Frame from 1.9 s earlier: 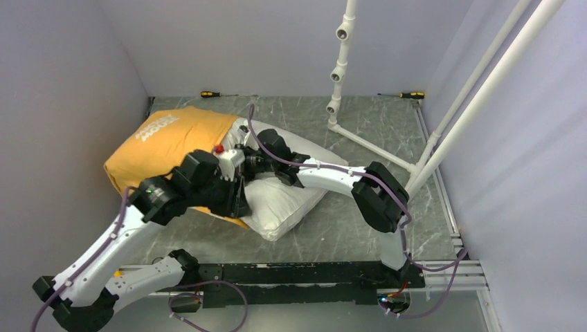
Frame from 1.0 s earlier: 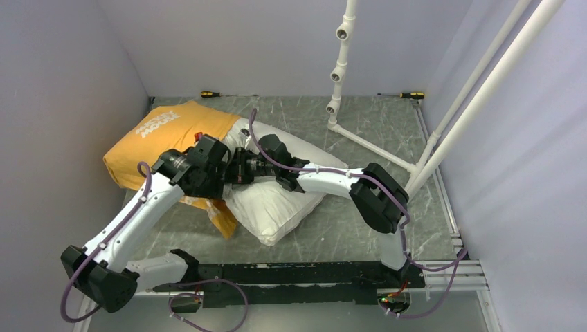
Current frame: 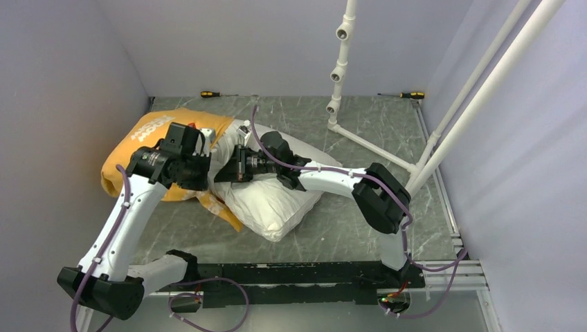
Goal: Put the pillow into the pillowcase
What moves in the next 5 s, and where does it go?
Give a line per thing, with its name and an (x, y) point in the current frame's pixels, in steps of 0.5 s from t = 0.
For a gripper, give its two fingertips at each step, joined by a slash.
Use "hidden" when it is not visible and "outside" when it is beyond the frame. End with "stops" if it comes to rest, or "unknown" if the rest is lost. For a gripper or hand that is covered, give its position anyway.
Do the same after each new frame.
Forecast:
white pillow: (245, 171) (239, 173) (236, 174) (236, 175) (236, 176) (236, 176) (238, 173) (231, 187) (234, 202) (235, 210) (234, 212)
orange pillowcase: (171, 160) (160, 167) (154, 172) (154, 174) (153, 174) (154, 173) (165, 168) (151, 187) (158, 202) (156, 205) (156, 208)
robot's left gripper: (207, 188)/(207, 188) (216, 182)/(216, 182) (216, 181)/(224, 183) (196, 171)/(211, 172) (199, 169)/(210, 169) (204, 166)/(204, 166) (236, 165)/(236, 165) (277, 173)/(277, 173) (214, 174)/(236, 176) (186, 182)/(218, 181) (192, 155)/(214, 153)
robot's right gripper: (215, 178)/(215, 178) (214, 173)/(215, 173) (222, 173)/(222, 173) (222, 174)/(222, 174) (222, 176)/(222, 176) (221, 176)/(222, 176) (217, 175)/(218, 175) (210, 185)/(213, 186) (235, 168)/(251, 168) (225, 163)/(242, 159) (234, 166)/(241, 165)

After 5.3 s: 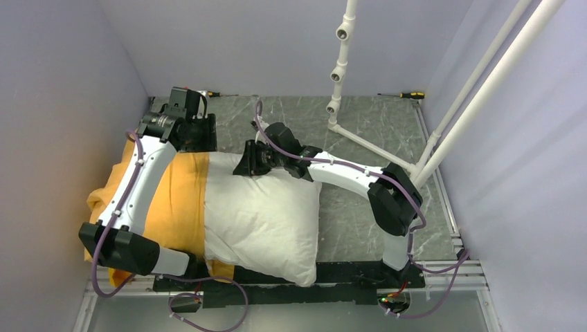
white pillow: (234, 214) (234, 214) (235, 215) (242, 216) (249, 217) (252, 217) (253, 217) (254, 219) stops
orange pillowcase: (156, 209) (156, 209) (157, 209) (167, 202) (178, 194) (182, 190) stops
robot's left gripper: (199, 150)/(216, 149) (206, 162)/(206, 162) (212, 151)/(212, 151) (255, 158)/(255, 158) (257, 155)/(273, 159) (217, 160)/(238, 164) (230, 162)/(230, 162) (240, 157)/(240, 157) (257, 145)/(257, 145) (223, 159)/(244, 164) (223, 173)/(223, 173)
robot's right gripper: (234, 174)/(238, 173) (233, 175)/(237, 174) (235, 173)/(238, 172) (230, 179)/(231, 179) (240, 173)/(244, 174) (247, 174)/(255, 175) (245, 171)/(258, 172) (237, 172)/(252, 171) (238, 170)/(238, 170) (244, 171)/(244, 171) (244, 172)/(244, 172)

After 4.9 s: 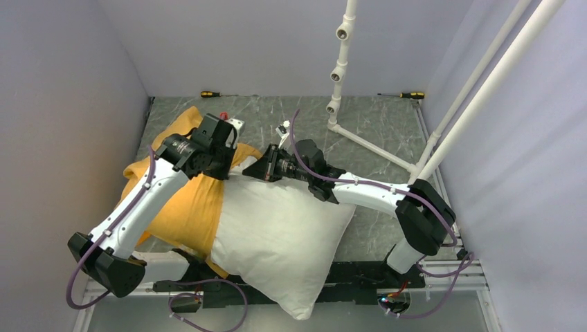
white pillow: (257, 223) (257, 221) (260, 217) (265, 213) (269, 215) (272, 217) (272, 216) (270, 215) (274, 215) (275, 211) (272, 208)
orange pillowcase: (182, 189) (183, 188) (183, 176) (191, 183) (193, 186) (195, 183) (196, 183) (195, 185) (203, 180) (211, 176) (211, 175)
robot's left gripper: (223, 174)/(226, 174) (232, 158)/(232, 158) (267, 165)/(267, 165) (258, 169)/(258, 169) (241, 163)/(241, 163) (251, 160)/(251, 160) (261, 145)/(261, 145) (246, 156)/(246, 156) (251, 159)/(251, 159) (268, 161)/(268, 161) (275, 162)/(275, 162)
robot's right gripper: (244, 172)/(244, 172) (241, 170)/(241, 170) (244, 158)/(245, 158) (242, 159)/(256, 160) (268, 158)/(275, 156) (229, 165)/(230, 165) (219, 147)/(219, 147) (208, 163)/(209, 164) (246, 171)/(268, 174) (320, 187)/(346, 192) (324, 206)/(331, 211)

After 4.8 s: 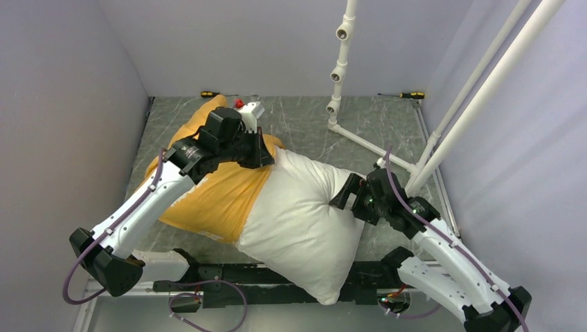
white pillow: (276, 211) (262, 202) (253, 182) (256, 164) (261, 160) (256, 138) (253, 125) (254, 126) (253, 128) (250, 137) (245, 165)
orange pillowcase: (213, 175) (206, 173) (231, 123) (235, 120) (231, 112) (225, 119) (224, 116) (224, 116) (223, 117) (250, 120) (257, 116)
robot's left gripper: (275, 162)/(275, 162) (289, 162)/(289, 162) (290, 155)/(290, 155) (257, 132)/(281, 145) (267, 167)/(268, 168) (254, 125)/(254, 125) (247, 102)/(247, 102) (250, 103)/(250, 103) (246, 106)/(246, 106) (227, 122)/(236, 124) (197, 113)/(227, 124)
robot's right gripper: (331, 203)/(354, 214) (301, 187)/(301, 187) (290, 181)/(291, 182) (284, 146)/(284, 147) (278, 142)/(279, 143) (308, 134)/(323, 137) (293, 191)/(309, 201) (276, 166)/(290, 178) (275, 154)/(275, 154) (285, 155)/(286, 155) (281, 164)/(281, 164)

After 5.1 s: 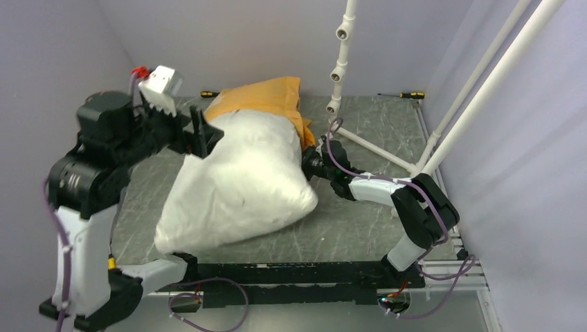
white pillow: (245, 168) (240, 172) (240, 172) (253, 173) (236, 150) (228, 139) (230, 142) (234, 151) (237, 160) (238, 164) (243, 165)
orange pillowcase: (258, 116) (246, 109) (243, 108) (243, 110) (250, 108) (273, 118) (281, 124) (280, 127) stops
robot's left gripper: (194, 120)/(224, 131) (220, 179)/(238, 198) (222, 183)/(237, 208) (268, 188)/(268, 188) (230, 144)/(230, 144) (217, 110)/(217, 110) (229, 130)/(229, 130) (231, 154)/(231, 154) (232, 161)/(232, 161) (234, 168)/(234, 168) (238, 171)/(238, 171)
robot's right gripper: (279, 165)/(280, 166) (271, 162)/(271, 163) (268, 161)/(269, 161) (272, 163)/(272, 164) (271, 167)/(272, 167) (261, 172)/(261, 172) (253, 193)/(256, 194) (292, 175)/(302, 176) (286, 167)/(292, 170) (289, 174)/(303, 181) (291, 174)/(291, 174)

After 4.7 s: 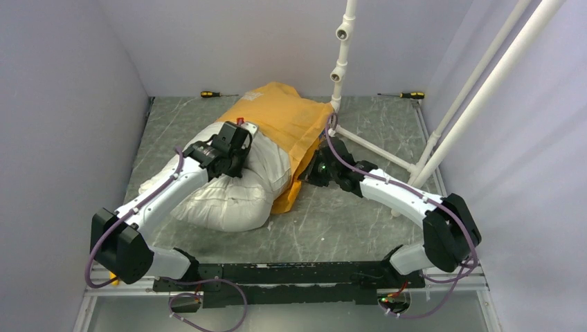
white pillow: (238, 164) (247, 166) (252, 167) (253, 168) (258, 166) (253, 175) (254, 176) (258, 171) (265, 159) (266, 164) (277, 165)
orange pillowcase: (277, 130) (278, 128) (280, 128) (278, 125) (290, 132) (294, 135) (295, 135) (297, 134) (311, 135) (319, 147) (326, 146)
robot's left gripper: (235, 169)/(235, 169) (243, 169)/(243, 169) (250, 175)/(250, 175) (254, 177)/(254, 177) (261, 174)/(261, 174) (238, 169)/(265, 177) (200, 219)/(230, 210) (259, 204)/(259, 204) (274, 164)/(274, 164) (281, 186)/(281, 186) (292, 187)/(292, 187)
robot's right gripper: (300, 178)/(300, 178) (287, 185)/(290, 185) (296, 173)/(310, 176) (299, 171)/(300, 171) (303, 187)/(303, 187) (303, 197)/(303, 197) (301, 198)/(301, 198) (292, 195)/(292, 195) (271, 189)/(271, 188) (269, 221)/(269, 220) (285, 216)/(301, 208)

